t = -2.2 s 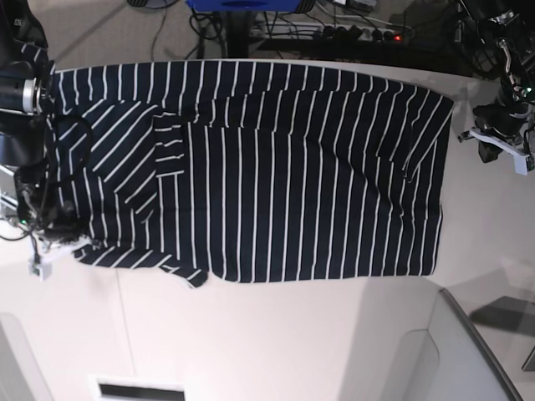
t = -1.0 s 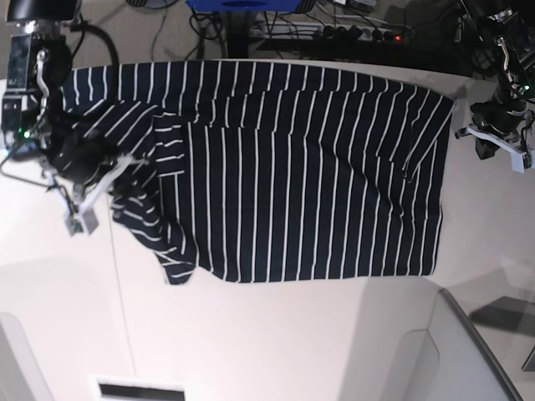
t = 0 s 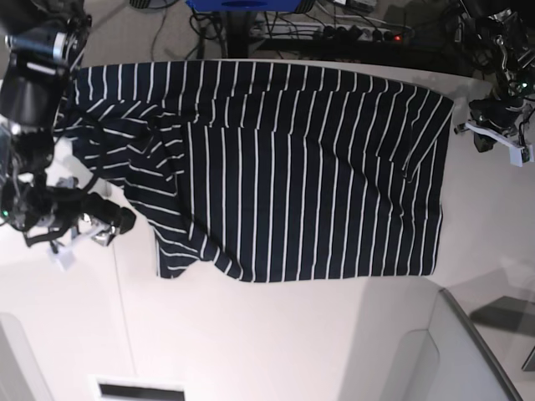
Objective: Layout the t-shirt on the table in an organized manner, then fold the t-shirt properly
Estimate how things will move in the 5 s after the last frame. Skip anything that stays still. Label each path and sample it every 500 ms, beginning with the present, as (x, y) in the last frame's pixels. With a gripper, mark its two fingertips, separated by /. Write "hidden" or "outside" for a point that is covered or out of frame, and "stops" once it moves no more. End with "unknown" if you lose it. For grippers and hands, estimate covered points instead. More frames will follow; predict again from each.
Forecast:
robot's left gripper: (478, 147)/(478, 147) (478, 147)/(478, 147) (478, 149)/(478, 149) (478, 149)/(478, 149) (478, 150)/(478, 150) (478, 151)/(478, 151) (477, 152)/(477, 152) (477, 151)/(477, 151) (477, 151)/(477, 151) (477, 152)/(477, 152) (480, 202)/(459, 208)
robot's right gripper: (133, 230)/(108, 216) (149, 218)/(128, 204) (140, 228)/(140, 228) (164, 278)/(163, 278) (168, 281)/(144, 277) (149, 256)/(123, 253) (181, 201)/(150, 204) (180, 200)/(150, 204) (174, 211)/(147, 216) (159, 218)/(157, 218) (160, 221)/(159, 222)

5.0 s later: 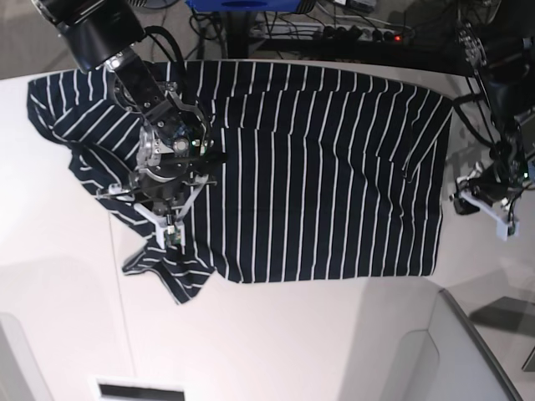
navy striped t-shirt: (255, 171) (255, 171) (255, 171) (247, 161) (251, 153) stops
robot's left gripper: (480, 202)/(459, 208) (445, 218)/(423, 224) (425, 222)/(424, 223) (433, 180)/(432, 180) (467, 164)/(444, 163) (508, 178)/(483, 185) (493, 171)/(470, 179) (474, 200)/(447, 208) (484, 189)/(457, 200) (462, 199)/(449, 204) (424, 221)/(423, 221)
robot's right gripper: (160, 221)/(159, 222) (156, 216)/(155, 217) (151, 213)/(150, 213) (151, 212)/(149, 212) (151, 212)/(150, 212) (151, 212)/(150, 212) (151, 209)/(150, 209) (151, 209)/(150, 209) (147, 209)/(145, 210) (146, 211)/(145, 211) (143, 221)/(142, 221)

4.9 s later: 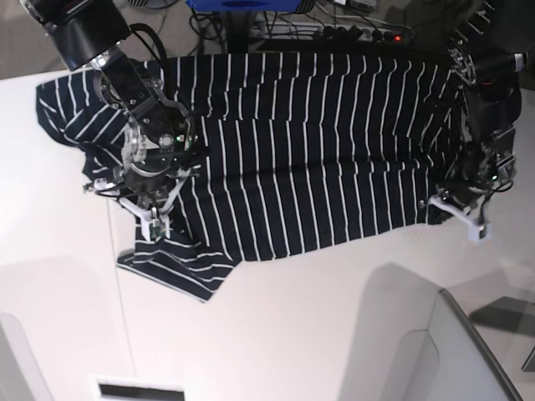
navy striped t-shirt: (249, 155) (256, 162) (249, 189) (237, 200) (230, 191) (224, 184) (218, 178) stops
robot's left gripper: (433, 215)/(432, 215) (441, 251)/(439, 251) (445, 276)/(444, 276) (420, 280)/(419, 280) (430, 246)/(429, 246) (433, 215)/(431, 215) (421, 182)/(420, 182) (436, 186)/(419, 184) (507, 174)/(470, 176) (521, 140)/(485, 141) (516, 139)/(480, 140)
robot's right gripper: (144, 214)/(143, 214) (117, 268)/(116, 268) (72, 306)/(71, 306) (68, 303)/(67, 303) (53, 273)/(52, 273) (45, 243)/(44, 243) (50, 220)/(49, 220) (59, 218)/(42, 218) (98, 262)/(47, 268) (89, 296)/(43, 290) (95, 269)/(52, 263)

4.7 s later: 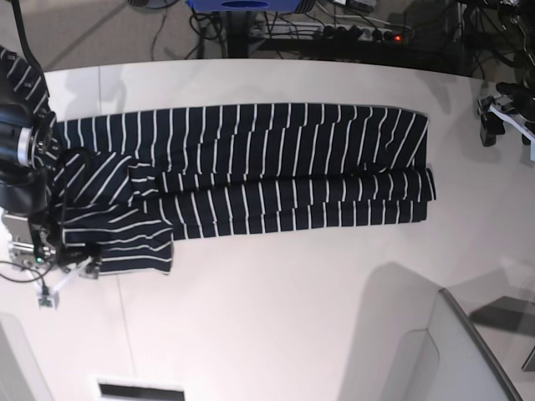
robot's left gripper: (521, 140)/(485, 141) (515, 138)/(480, 139) (515, 137)/(480, 138) (515, 137)/(480, 138) (515, 138)/(479, 139) (500, 144)/(464, 142) (496, 152)/(459, 150) (497, 152)/(460, 149) (475, 155)/(444, 159) (475, 163)/(444, 167) (462, 156)/(437, 162)
robot's right gripper: (91, 276)/(47, 269) (107, 264)/(63, 259) (100, 261)/(66, 257) (81, 264)/(80, 263) (89, 267)/(88, 267) (97, 225)/(96, 225) (116, 176)/(115, 176) (112, 159)/(85, 160) (84, 154)/(82, 155) (74, 197)/(73, 198) (74, 196)/(73, 196)

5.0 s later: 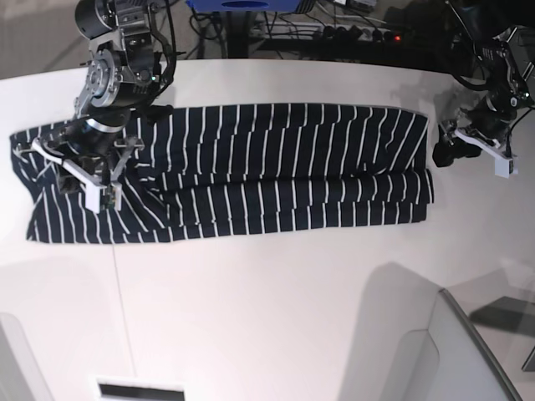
navy striped t-shirt: (220, 172) (220, 172) (221, 172) (224, 171) (266, 178) (238, 175) (227, 175) (223, 175) (220, 175) stops
robot's left gripper: (462, 156)/(437, 162) (439, 171)/(411, 176) (428, 176)/(404, 186) (414, 175)/(412, 176) (446, 205)/(443, 205) (356, 190)/(353, 189) (299, 202)/(296, 201) (281, 199)/(278, 198) (260, 198)/(258, 197) (259, 198)/(250, 194) (216, 192)/(193, 174)
robot's right gripper: (74, 196)/(73, 196) (85, 176)/(84, 177) stops

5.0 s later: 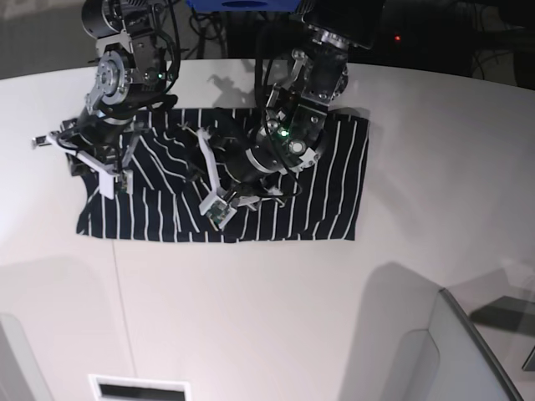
robot's left gripper: (216, 192)/(193, 174) (311, 211)/(311, 211) (319, 181)/(319, 181) (397, 181)/(397, 181) (430, 154)/(430, 154) (429, 154)/(429, 154) (428, 149)/(428, 149) (423, 166)/(423, 166) (381, 177)/(381, 177) (356, 201)/(356, 201) (347, 199)/(347, 199)
robot's right gripper: (86, 178)/(84, 178) (102, 179)/(100, 179) (136, 185)/(134, 185) (84, 222)/(83, 221) (59, 193)/(59, 192) (42, 211)/(27, 185) (80, 184)/(58, 170) (116, 183)/(92, 174) (128, 189)/(104, 181) (123, 172)/(121, 172) (131, 190)/(128, 189)

